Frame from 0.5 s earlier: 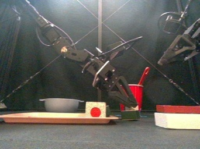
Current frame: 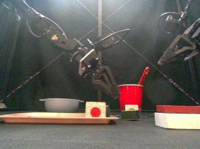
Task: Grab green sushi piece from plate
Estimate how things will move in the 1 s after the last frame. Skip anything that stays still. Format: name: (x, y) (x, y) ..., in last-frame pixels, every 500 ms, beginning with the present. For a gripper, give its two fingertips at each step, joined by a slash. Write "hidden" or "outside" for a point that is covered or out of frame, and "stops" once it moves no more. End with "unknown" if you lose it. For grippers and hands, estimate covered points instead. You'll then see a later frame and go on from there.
robot's left gripper: (121, 91)/(124, 90) (105, 99)/(107, 97) (103, 104)/(105, 103)

